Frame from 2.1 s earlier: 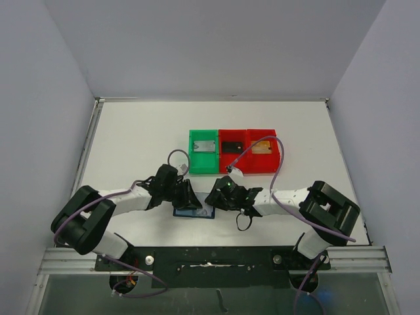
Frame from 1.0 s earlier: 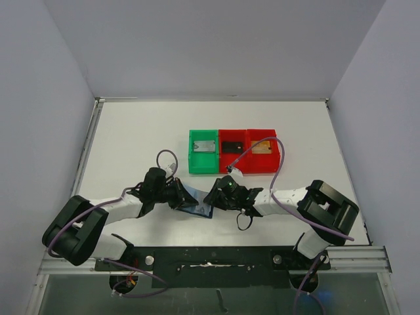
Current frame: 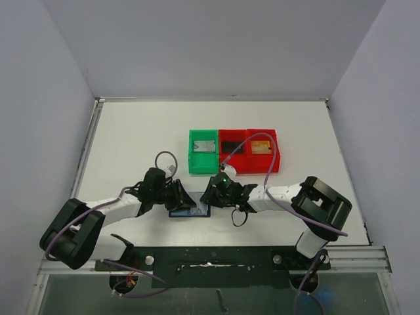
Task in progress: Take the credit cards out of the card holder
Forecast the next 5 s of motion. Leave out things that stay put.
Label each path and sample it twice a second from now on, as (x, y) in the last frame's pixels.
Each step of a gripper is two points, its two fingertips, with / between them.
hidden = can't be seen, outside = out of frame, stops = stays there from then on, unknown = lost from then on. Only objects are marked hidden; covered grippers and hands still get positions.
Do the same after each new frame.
blue card holder: (190, 205) (192, 207) (193, 209) (204, 209) stops
silver credit card: (198, 204) (200, 206) (203, 207) (207, 209) (207, 209) (207, 209) (206, 208) (202, 206) (201, 204) (202, 200) (204, 196)
robot's left gripper: (192, 207)/(196, 205) (192, 206)/(192, 206) (196, 209)/(196, 209) (200, 210)/(200, 210) (200, 211)/(200, 211) (201, 208)/(203, 207) (201, 206)/(201, 206) (198, 203)/(198, 203) (196, 205)/(196, 205) (197, 204)/(197, 204) (199, 197)/(199, 197)
robot's right gripper: (202, 201)/(205, 202) (202, 201)/(205, 202) (206, 202)/(209, 202) (218, 206)/(222, 207) (208, 205)/(213, 205) (209, 207)/(213, 208) (210, 208)/(215, 209) (205, 208)/(211, 208) (206, 209)/(212, 210) (212, 200)/(222, 202) (211, 193)/(221, 196)

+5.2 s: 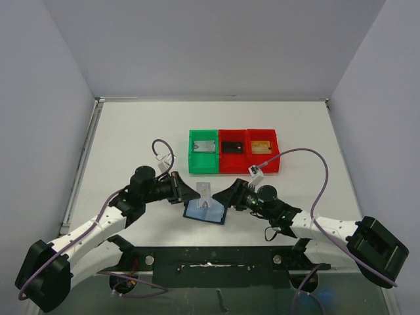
robot's left gripper: (200, 195)/(200, 195) (203, 194)/(203, 194) (202, 195)/(202, 195) (180, 180)/(192, 179) (141, 174)/(157, 169) (138, 172)/(155, 168) stops
robot's right gripper: (214, 196)/(221, 197) (211, 194)/(213, 193) (210, 192)/(210, 192) (211, 186)/(211, 186) (206, 157)/(206, 157) (204, 145)/(204, 145) (202, 140)/(202, 140) (202, 141)/(202, 141) (204, 140)/(204, 140) (203, 143)/(203, 141) (203, 150)/(203, 143)

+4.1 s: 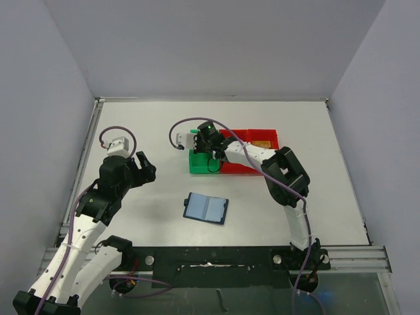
robot's left gripper: (138, 171)/(154, 167) (138, 172)/(155, 168) (139, 172)/(155, 168) (139, 172)/(156, 168) (140, 172)/(157, 169) (140, 172)/(157, 168) (141, 172)/(157, 168) (146, 174)/(162, 171) (170, 193)/(182, 191) (182, 206)/(192, 205) (184, 210)/(193, 209)
robot's right gripper: (203, 140)/(203, 140) (203, 145)/(203, 142) (203, 150)/(203, 144) (198, 140)/(200, 137) (197, 149)/(200, 148) (200, 150)/(203, 149) (197, 151)/(205, 150) (197, 156)/(210, 155) (203, 208)/(215, 209) (211, 207)/(222, 210) (213, 209)/(220, 211)

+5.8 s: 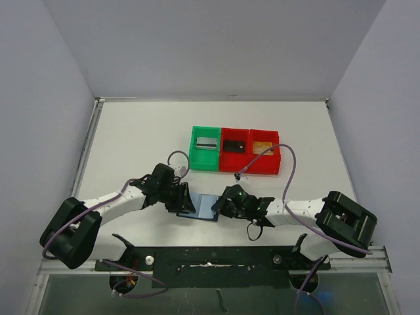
blue card holder: (198, 207) (198, 206) (197, 206) (204, 206) (210, 207) (215, 208) (217, 208) (219, 208) stops
robot's left gripper: (190, 212)/(195, 211) (191, 212)/(195, 212) (191, 211)/(195, 211) (187, 208)/(194, 207) (189, 212)/(196, 211) (195, 212)/(201, 212) (194, 206)/(201, 206) (199, 201)/(206, 201) (200, 204)/(208, 204) (202, 205)/(209, 206) (209, 209)/(212, 209)
robot's right gripper: (212, 208)/(213, 208) (204, 206)/(205, 206) (207, 207)/(207, 207) (211, 203)/(211, 203) (211, 204)/(211, 204) (205, 200)/(206, 200) (215, 202)/(215, 203) (229, 213)/(232, 215) (229, 205)/(236, 208) (222, 208)/(228, 210) (219, 206)/(223, 208)

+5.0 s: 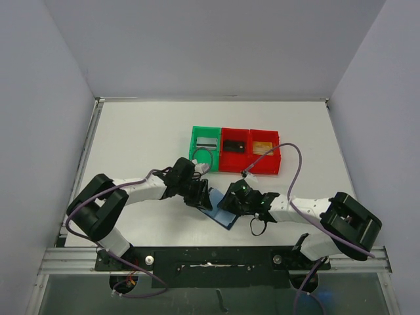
robot's left gripper: (208, 208)/(212, 209) (205, 202)/(213, 203) (205, 202)/(211, 203) (203, 206)/(212, 207) (206, 206)/(215, 207) (213, 212)/(216, 212) (203, 207)/(212, 209) (160, 169)/(178, 167) (116, 149)/(136, 141) (99, 149)/(120, 139) (99, 148)/(120, 138)
robot's right gripper: (219, 206)/(223, 208) (223, 206)/(227, 208) (223, 205)/(227, 207) (223, 205)/(227, 207) (223, 205)/(227, 207) (221, 204)/(224, 205) (223, 203)/(231, 205) (245, 159)/(265, 161) (274, 141)/(301, 145) (292, 128)/(317, 134) (296, 131)/(323, 135)

